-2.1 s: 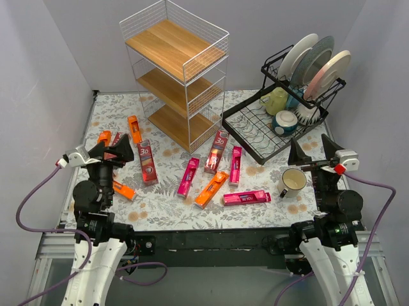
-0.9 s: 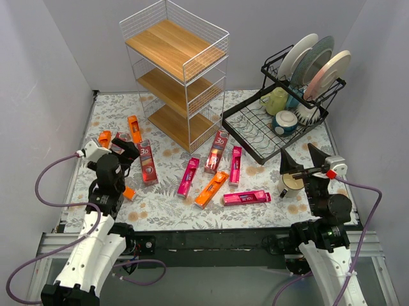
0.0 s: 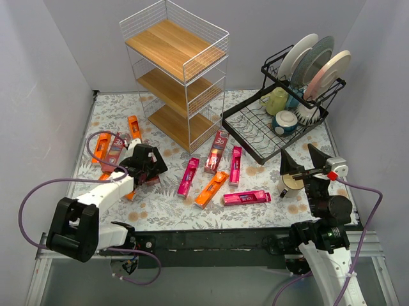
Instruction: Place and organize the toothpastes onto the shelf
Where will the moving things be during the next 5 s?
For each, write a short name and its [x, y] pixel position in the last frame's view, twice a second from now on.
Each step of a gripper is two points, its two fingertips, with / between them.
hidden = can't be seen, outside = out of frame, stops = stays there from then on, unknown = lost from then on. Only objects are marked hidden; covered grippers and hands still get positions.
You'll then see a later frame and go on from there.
red 3D toothpaste box: [147, 163] [148, 163] [155, 157] [159, 148] [162, 137] [164, 130] stops
robot's left gripper: [145, 176]/[163, 167] [147, 177]/[162, 171] [154, 172]/[164, 168] [158, 153]/[168, 155] [158, 140]/[167, 143] [152, 134]/[169, 139] [144, 135]/[161, 128] [151, 155]/[162, 140] [155, 144]/[164, 130] [156, 141]/[164, 127] [156, 146]/[161, 132]

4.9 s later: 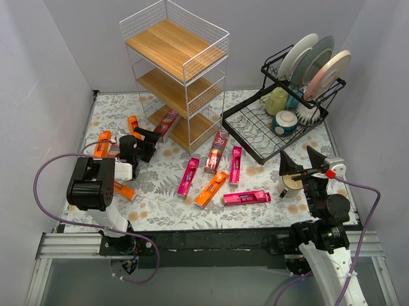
red 3D toothpaste box: [164, 128] [164, 128] [163, 126] [160, 118] [159, 113] [160, 111] [161, 110] stops
robot's left gripper: [155, 148]/[161, 133] [158, 141]/[161, 131] [158, 137]/[159, 131] [148, 127]/[149, 121] [147, 124]/[148, 118] [148, 121]/[149, 116] [150, 121]/[152, 114] [147, 123]/[153, 110] [133, 119]/[145, 106] [110, 149]/[130, 140] [106, 162]/[124, 153]

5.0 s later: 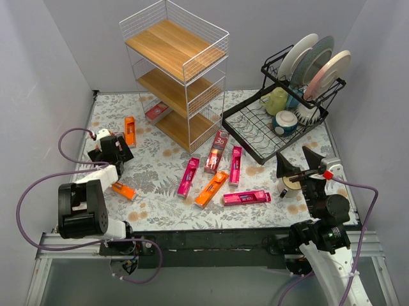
red 3D toothpaste box: [115, 153] [117, 153] [118, 152] [118, 150] [123, 139] [159, 139] [170, 138] stops
robot's left gripper: [106, 162]/[124, 153] [112, 162]/[128, 155] [116, 162]/[127, 157] [117, 162]/[127, 158] [118, 148]/[129, 143] [155, 147]/[166, 149] [165, 144]/[174, 147] [162, 133]/[178, 138] [153, 142]/[170, 136] [158, 160]/[167, 145] [164, 154]/[167, 145]

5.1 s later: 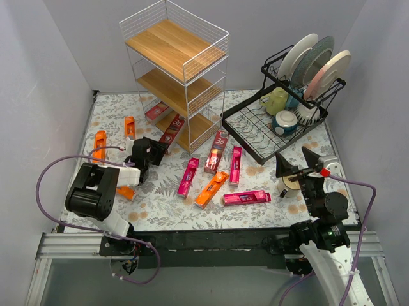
red 3D toothpaste box: [171, 135] [172, 129] [175, 126] [179, 121] stops
robot's left gripper: [164, 151]/[167, 144] [164, 140]/[166, 135] [166, 134]/[168, 130] [167, 131]/[169, 126] [162, 133]/[169, 124] [172, 148]/[188, 144] [204, 159]/[224, 165] [208, 158]/[227, 163] [206, 159]/[223, 163] [211, 161]/[222, 163] [210, 159]/[221, 162]

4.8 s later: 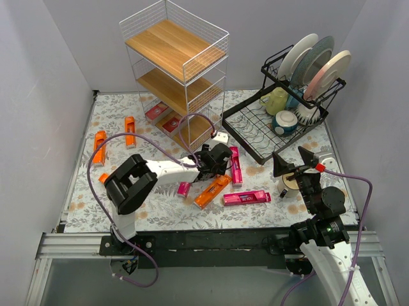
red 3D toothpaste box: [215, 154] [203, 156] [185, 158] [168, 163] [159, 158] [163, 149] [174, 148] [178, 152] [179, 152] [182, 149] [184, 147]
robot's left gripper: [210, 162]/[221, 165] [197, 163]/[208, 166] [175, 168]/[186, 169] [165, 171]/[176, 171] [150, 170]/[162, 169] [159, 154]/[170, 156] [171, 154]/[180, 158] [173, 159]/[183, 162] [172, 154]/[181, 156] [177, 150]/[190, 155] [166, 145]/[185, 145]

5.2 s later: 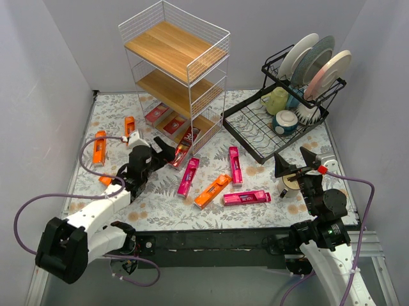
red 3D toothpaste box: [184, 147] [185, 147] [190, 143] [197, 137] [200, 134] stops
robot's left gripper: [158, 157]/[174, 148] [166, 171]/[173, 161] [173, 152]/[177, 148] [179, 150]/[183, 146] [186, 147]/[189, 143] [187, 146]/[191, 141] [160, 138]/[173, 128] [118, 144]/[136, 135] [123, 145]/[141, 141] [127, 140]/[138, 138] [128, 142]/[135, 140]

